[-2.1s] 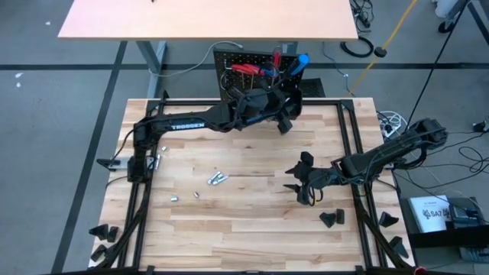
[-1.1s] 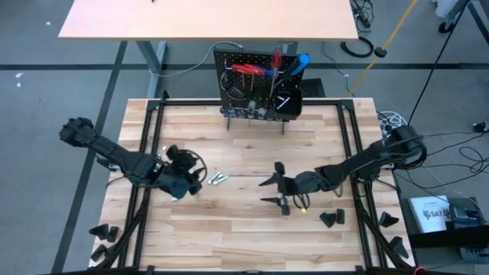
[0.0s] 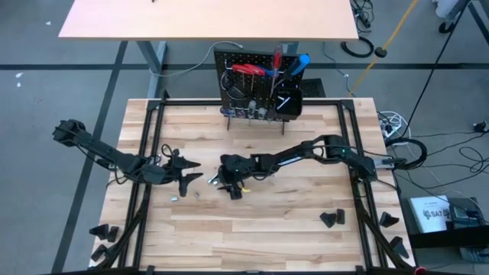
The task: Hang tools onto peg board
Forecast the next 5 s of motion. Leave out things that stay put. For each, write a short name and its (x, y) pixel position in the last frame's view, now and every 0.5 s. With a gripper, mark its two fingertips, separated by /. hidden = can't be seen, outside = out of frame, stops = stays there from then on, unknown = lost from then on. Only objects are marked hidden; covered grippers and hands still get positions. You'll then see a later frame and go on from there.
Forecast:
silver socket extension bar: (219, 180) (219, 180) (221, 181) (222, 178) (223, 175) (224, 173) (224, 173) (225, 172) (225, 172) (227, 171) (230, 167)
small silver socket: hidden hidden hidden hidden hidden hidden hidden hidden hidden (258, 209) (263, 217)
robot's left gripper: (201, 165)/(203, 174) (202, 165)/(204, 174) (202, 165)/(204, 175) (205, 170)/(204, 180) (207, 160)/(208, 165) (213, 164)/(214, 168) (223, 171)/(224, 176) (224, 174)/(226, 178) (225, 174)/(226, 175) (226, 173)/(226, 175) (228, 167)/(228, 170)
robot's right gripper: (218, 188)/(216, 178) (226, 186)/(225, 181) (226, 186)/(226, 184) (222, 182)/(221, 181) (222, 171)/(222, 170) (223, 174)/(223, 172) (224, 173)/(224, 171) (224, 173)/(224, 171) (225, 173)/(225, 171) (249, 190)/(248, 179) (267, 220)/(264, 210)

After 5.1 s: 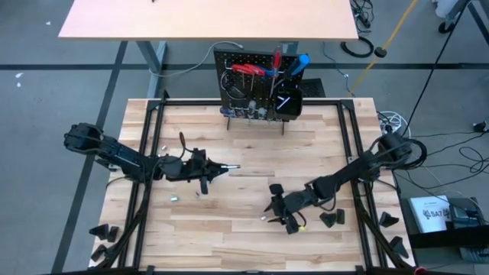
silver socket extension bar: (231, 167) (231, 165) (246, 144) (279, 102) (285, 99) stops
robot's left gripper: (228, 167)/(229, 170) (229, 166)/(229, 168) (244, 147)/(245, 151) (274, 101)/(276, 105) (282, 98)/(284, 102) (280, 94)/(286, 107) (271, 99)/(276, 115) (239, 140)/(243, 157) (236, 168)/(240, 182) stops
robot's right gripper: (268, 221)/(264, 212) (265, 225)/(264, 219) (264, 222)/(264, 219) (264, 221)/(264, 219) (264, 221)/(264, 219) (264, 221)/(264, 219) (265, 222)/(264, 219) (265, 224)/(263, 218) (266, 226)/(265, 217) (270, 229)/(269, 220) (270, 225)/(270, 222)

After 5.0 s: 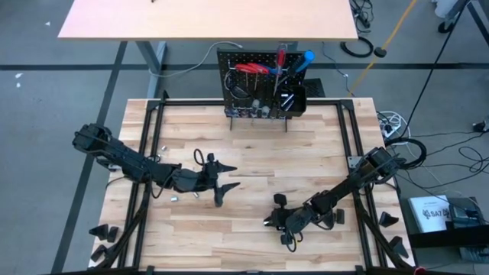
small silver socket: (266, 223) (264, 214) (262, 205) (262, 204) (263, 204) (264, 204) (265, 205) hidden hidden hidden hidden
robot's left gripper: (237, 169)/(241, 183) (242, 191)/(239, 208) (259, 198)/(256, 209) (267, 199)/(263, 208) (265, 201)/(264, 203) (265, 201)/(264, 203) (264, 199)/(263, 200) (263, 181)/(263, 182) (265, 186)/(265, 186) (263, 184)/(263, 186) (262, 185)/(262, 189)
robot's right gripper: (270, 225)/(270, 222) (262, 207)/(262, 204) (260, 206)/(260, 204) (261, 206)/(260, 203) (261, 206)/(260, 203) (261, 207)/(260, 201) (269, 196)/(269, 184) (284, 208)/(282, 199) (287, 176)/(291, 169) (295, 164)/(301, 159) (293, 166)/(295, 165)

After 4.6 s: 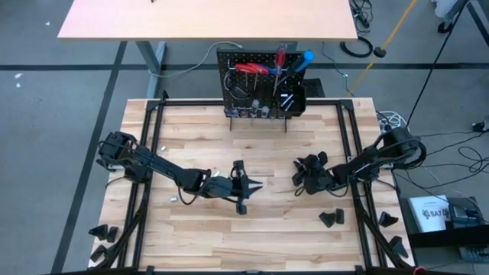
small silver socket: hidden hidden (273, 189) (273, 191) (274, 193) (274, 194) (274, 194) (274, 194) (275, 191) (276, 173) (289, 118)
robot's left gripper: (263, 183)/(263, 186) (263, 189)/(263, 193) (268, 194)/(267, 198) (271, 190)/(268, 201) (273, 190)/(269, 204) (282, 189)/(278, 203) (281, 192)/(278, 201) (280, 192)/(279, 195) (279, 191)/(278, 194) (276, 174)/(276, 177) (293, 108)/(294, 113)
robot's right gripper: (297, 162)/(301, 160) (289, 170)/(290, 168) (272, 188)/(272, 186) (272, 193)/(271, 190) (272, 194)/(271, 192) (272, 195)/(272, 193) (272, 195)/(272, 193) (272, 193)/(271, 191) (272, 194)/(269, 179) (281, 189)/(281, 172) (286, 181)/(292, 166)

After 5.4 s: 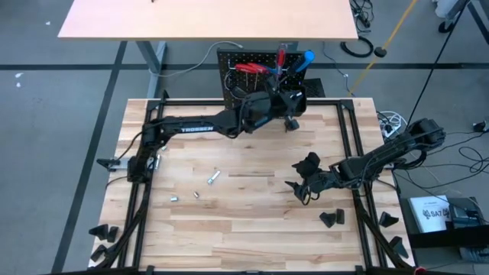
long silver socket: (214, 177) (214, 177) (214, 177) (214, 177) (214, 177) (214, 177) (214, 176) (213, 175) hidden (249, 169) (257, 163)
robot's left gripper: (301, 91)/(303, 95) (295, 89)/(298, 95) (293, 103)/(297, 114) (228, 151)/(230, 160) (203, 168)/(206, 175) (210, 163)/(213, 170) (211, 161)/(214, 170) (213, 161)/(215, 170) (216, 170)/(216, 179) (226, 161)/(228, 170) (246, 164)/(247, 172)
robot's right gripper: (285, 181)/(292, 167) (285, 181)/(292, 167) (285, 183)/(292, 168) (274, 186)/(279, 170) (252, 197)/(252, 178) (219, 188)/(215, 171) (219, 182)/(217, 172) (224, 184)/(224, 183) (244, 180)/(244, 179) (256, 169)/(256, 168) (262, 167)/(262, 165)

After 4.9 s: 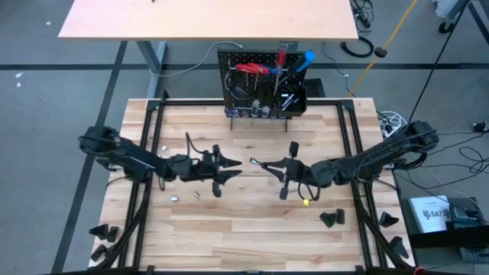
long silver socket: (258, 163) (256, 163) (256, 163) (256, 163) (256, 163) (264, 148) (281, 115) (291, 97) (291, 95) (291, 102) (291, 103)
robot's left gripper: (241, 163)/(241, 171) (256, 163)/(257, 172) (258, 158)/(258, 167) (263, 161)/(263, 169) (263, 164)/(263, 166) (268, 152)/(268, 155) (289, 108)/(289, 111) (297, 92)/(298, 94) (295, 93)/(297, 97) (295, 95)/(299, 105) (276, 118)/(277, 129)
robot's right gripper: (263, 166)/(263, 164) (261, 167)/(261, 165) (261, 166)/(261, 165) (261, 166)/(261, 165) (260, 168)/(261, 163) (285, 166)/(288, 156) (293, 162)/(297, 153) stops

